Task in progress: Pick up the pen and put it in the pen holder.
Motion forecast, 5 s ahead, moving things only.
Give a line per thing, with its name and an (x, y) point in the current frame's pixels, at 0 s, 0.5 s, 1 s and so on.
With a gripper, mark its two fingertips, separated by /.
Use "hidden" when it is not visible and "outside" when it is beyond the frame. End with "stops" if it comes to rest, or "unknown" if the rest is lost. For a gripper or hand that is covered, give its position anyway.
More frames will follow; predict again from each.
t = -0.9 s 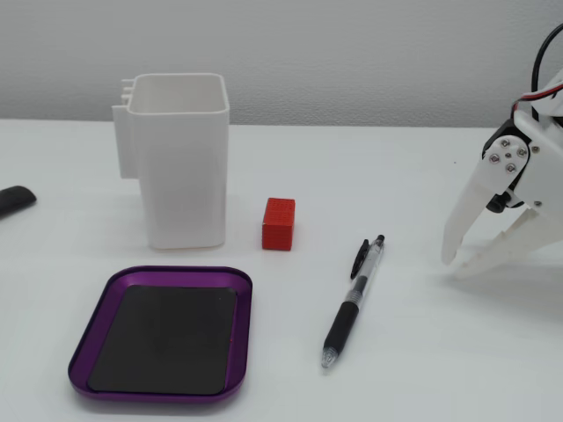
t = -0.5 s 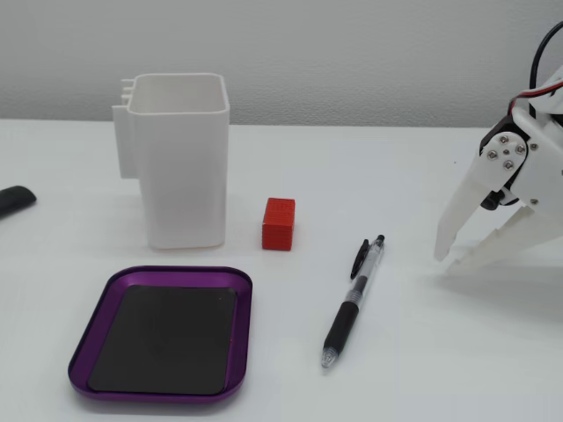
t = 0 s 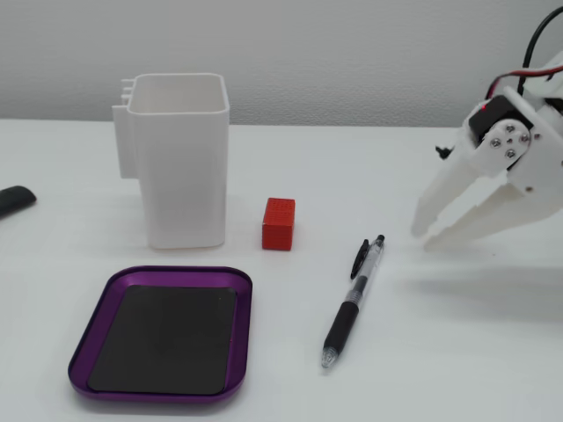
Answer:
black and clear pen: (354, 299) (354, 299) (354, 299) (354, 299) (354, 299) (362, 302) (366, 264) (301, 180) (236, 96) (171, 12) (169, 30)
white robot gripper: (416, 235)/(426, 249) (375, 170)/(416, 189) (342, 204)/(393, 224) (318, 238)/(375, 258) (323, 270)/(382, 288) (355, 292)/(381, 302) (362, 252)/(385, 264) outside outside outside outside

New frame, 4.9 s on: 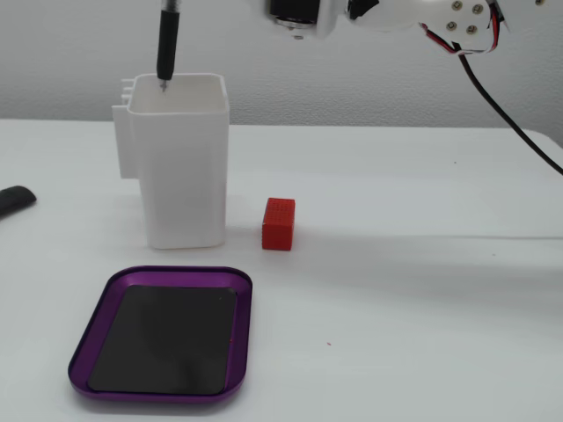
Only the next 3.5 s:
black and clear pen: (172, 3) (161, 137) (179, 142) (186, 143) stops
white robot gripper: outside outside outside (387, 0)/(395, 89) (388, 104)/(429, 179) (391, 213)/(456, 269) (423, 256)/(455, 284) (441, 263)/(451, 276)

